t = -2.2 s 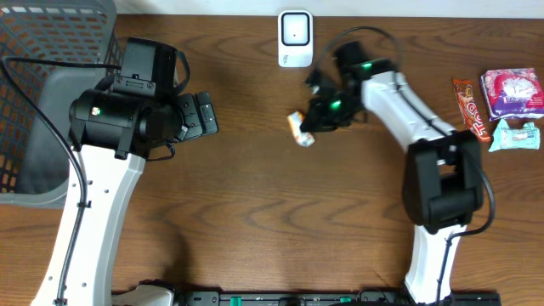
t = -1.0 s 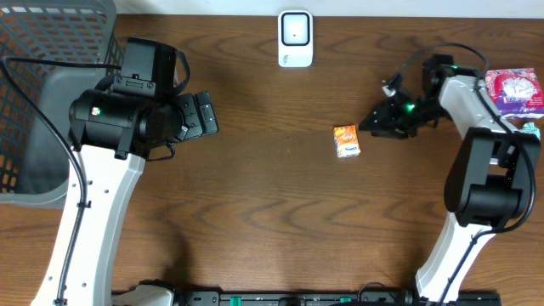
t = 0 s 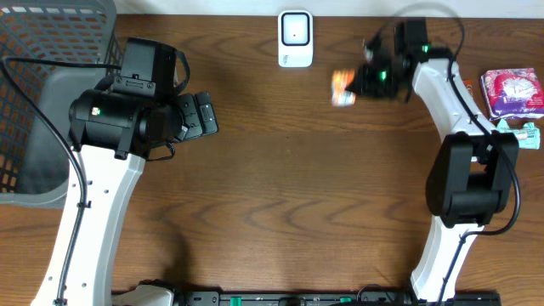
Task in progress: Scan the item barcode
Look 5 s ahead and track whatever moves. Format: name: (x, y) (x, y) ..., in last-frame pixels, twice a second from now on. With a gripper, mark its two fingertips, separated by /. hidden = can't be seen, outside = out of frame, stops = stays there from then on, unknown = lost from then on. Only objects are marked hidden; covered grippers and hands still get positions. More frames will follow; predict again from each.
small orange and white packet: (343, 88) hidden hidden hidden (484, 95) (481, 99) (482, 97) hidden (480, 97) stops
robot's right gripper: (349, 81)/(349, 81) (305, 6)/(305, 6) (317, 25)/(317, 25) (465, 53)/(465, 53) (493, 79)/(495, 78) (471, 89)/(508, 87) (483, 59)/(537, 75) (420, 122)/(474, 137) (412, 188)/(466, 200) (412, 189)/(466, 201) (403, 167)/(457, 165)

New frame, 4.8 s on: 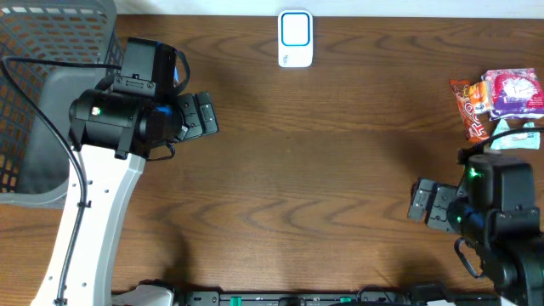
robot's right gripper: (414, 183)/(468, 195) (380, 175)/(429, 159) (364, 186)/(410, 166) (370, 181)/(415, 169) (382, 177)/(428, 170) stops

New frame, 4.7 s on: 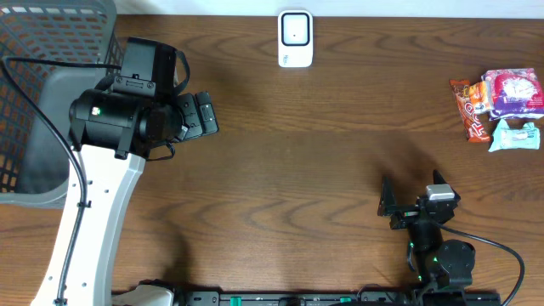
robot's left gripper: (160, 130)/(208, 117) (160, 130)/(208, 117) (163, 130)/(211, 120) (177, 148)/(222, 150) (175, 186)/(218, 195) (165, 190)/(207, 195) (161, 167)/(205, 176) (157, 160)/(201, 169) (159, 167)/(201, 172) (159, 172)/(203, 178) (158, 172)/(203, 178)

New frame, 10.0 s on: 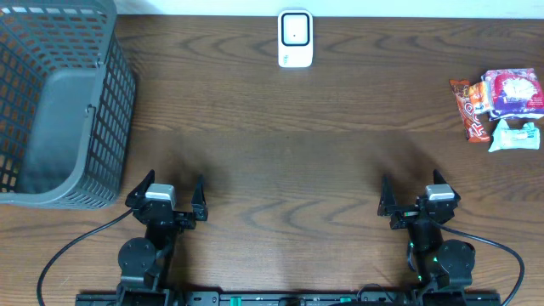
robot's left gripper: (156, 172)/(200, 177) (156, 172)/(200, 177) (156, 172)/(200, 177) (155, 173)/(199, 176) (145, 174)/(189, 174) stops

